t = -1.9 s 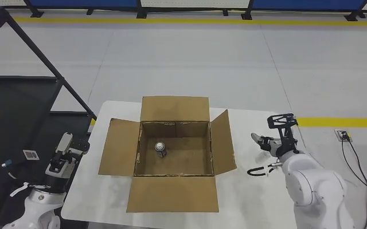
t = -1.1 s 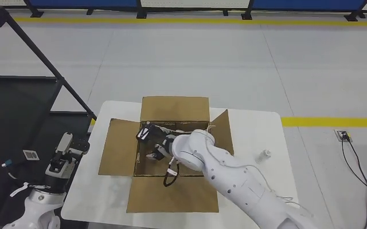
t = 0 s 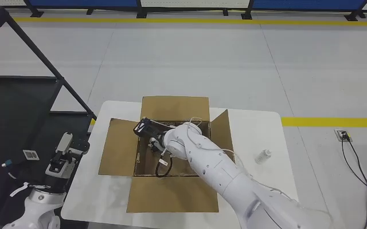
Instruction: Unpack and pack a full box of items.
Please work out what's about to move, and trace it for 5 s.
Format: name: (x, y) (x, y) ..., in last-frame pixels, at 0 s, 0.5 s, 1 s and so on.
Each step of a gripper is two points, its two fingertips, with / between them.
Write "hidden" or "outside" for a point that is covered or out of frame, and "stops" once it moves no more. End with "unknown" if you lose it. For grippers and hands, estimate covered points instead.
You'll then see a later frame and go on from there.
dark-labelled spray can: (157, 144) (159, 134) (253, 132) (274, 168) (269, 177) stops
robot's left gripper: (83, 141)/(67, 134) (83, 141)/(67, 134) (83, 141)/(67, 134) (83, 141)/(67, 134) (83, 141)/(67, 134) (83, 141)/(67, 134) (82, 168)/(74, 170) (101, 178)/(104, 179) (112, 165)/(117, 159) (108, 156)/(112, 148) (85, 158)/(82, 150)
robot's right gripper: (150, 145)/(155, 138) (155, 133)/(161, 126) (248, 131)/(260, 129) (272, 171)/(282, 171) (265, 172)/(274, 172) (256, 167)/(289, 167) (242, 145)/(277, 136) (242, 141)/(276, 130) (251, 150)/(284, 141) (247, 155)/(279, 145) (252, 176)/(283, 169)

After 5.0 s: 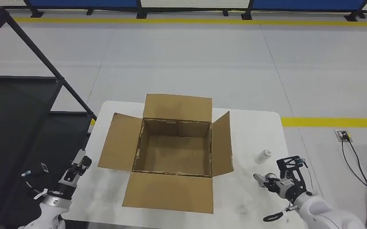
dark-labelled spray can: (267, 180) (267, 180) (271, 170) (232, 127) (177, 130) (169, 144) (173, 147) stops
small white bottle: (263, 156) (263, 156) (263, 156) hidden (263, 156) (263, 156) (263, 156) (263, 156) (263, 156) (264, 154) (266, 148)
robot's left gripper: (85, 158)/(82, 150) (74, 146)/(66, 141) (76, 148)/(69, 144) (70, 152)/(61, 149) (64, 156)/(50, 155) (66, 155)/(54, 154) (69, 154)/(58, 152) (78, 151)/(70, 150) (85, 149)/(78, 148) stops
robot's right gripper: (252, 176)/(283, 169) (251, 180)/(278, 178) (265, 169)/(273, 168) (241, 126)/(253, 121) (162, 132)/(168, 124) (168, 151)/(174, 145) (158, 152)/(178, 130) (201, 133)/(237, 113) (248, 150)/(281, 146) (249, 154)/(274, 154) (262, 141)/(269, 140)

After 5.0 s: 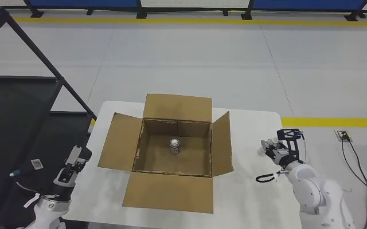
small white bottle: (266, 148) (212, 142) (186, 142) (186, 147) (186, 149) stops
robot's left gripper: (84, 149)/(77, 148) (79, 152)/(69, 152) (71, 155)/(60, 155) (76, 155)/(66, 155) (75, 155)/(64, 155) (76, 153)/(67, 154) (75, 153)/(68, 148) (90, 150)/(89, 145) (90, 148)/(89, 144) (98, 151)/(100, 145) (116, 147)/(120, 149)
robot's right gripper: (262, 141)/(269, 140) (205, 123)/(213, 117) (173, 138)/(179, 132) (180, 146)/(185, 141) (177, 149)/(186, 140) (173, 150)/(188, 135) (182, 142)/(211, 117) (202, 136)/(228, 117) (226, 137)/(239, 129) (215, 142)/(221, 131) (187, 137)/(198, 129)

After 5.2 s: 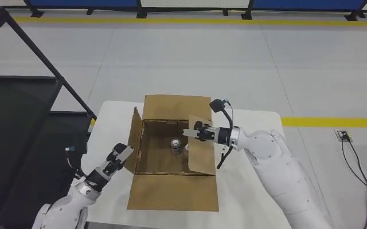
robot's left gripper: (125, 147)/(131, 148) (144, 150)/(156, 149) (148, 149)/(163, 148) (143, 145)/(155, 143) (108, 173)/(115, 168) (131, 206)/(133, 202) (141, 197)/(135, 189) (138, 182)/(128, 172) (135, 167)/(126, 154) (138, 153)/(132, 137) (142, 147)/(142, 133)
robot's right gripper: (183, 133)/(195, 127) (181, 127)/(196, 124) (177, 131)/(193, 127) (177, 125)/(193, 120) (184, 117)/(199, 114) (214, 95)/(224, 103) (204, 102)/(214, 112) (203, 102)/(209, 111) (205, 99)/(210, 105) (194, 100)/(204, 107) (187, 112)/(198, 119)

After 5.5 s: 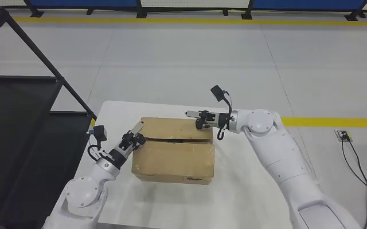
clear tape strip: (224, 159) (224, 159) (224, 159) (224, 159) (224, 159) (224, 159) (224, 159) (225, 158) (230, 154) (237, 149) (242, 142)
robot's left gripper: (140, 137)/(142, 122) (143, 135)/(140, 118) (145, 137)/(146, 120) (146, 137)/(146, 120) (146, 138)/(145, 121) (147, 138)/(145, 122) (148, 138)/(147, 122) (146, 137)/(144, 120) (148, 139)/(147, 122) (149, 140)/(149, 123) (150, 140)/(150, 124)
robot's right gripper: (186, 113)/(197, 122) (183, 119)/(194, 129) (185, 117)/(193, 128) (207, 126)/(205, 132) (225, 137)/(224, 141) (225, 145)/(225, 154) (222, 154)/(222, 168) (220, 149)/(220, 167) (234, 143)/(229, 160) (244, 135)/(235, 149) (254, 127)/(240, 139)

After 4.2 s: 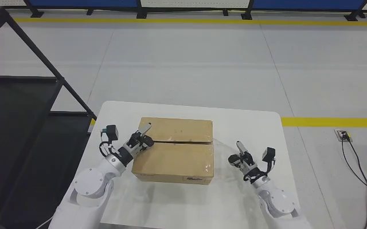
clear tape strip: (233, 152) (240, 146) (244, 140) (245, 131) (247, 129) (248, 132) (248, 129) (242, 124) (222, 120) (203, 125) (193, 136)
robot's left gripper: (149, 140)/(149, 123) (149, 140)/(149, 123) (151, 141)/(151, 124) (149, 141)/(148, 124) (153, 141)/(152, 124) (163, 138)/(163, 119) (164, 137)/(164, 118) (163, 137)/(162, 118) (155, 134)/(151, 115) (154, 134)/(151, 115) (152, 134)/(148, 115)
robot's right gripper: (239, 141)/(232, 156) (248, 131)/(237, 144) (256, 123)/(241, 135) (255, 115)/(238, 124) (253, 119)/(235, 123) (254, 122)/(236, 125) (255, 121)/(237, 124) (246, 120)/(230, 121) (226, 114)/(215, 116) (210, 115)/(203, 117) (199, 115)/(196, 116)

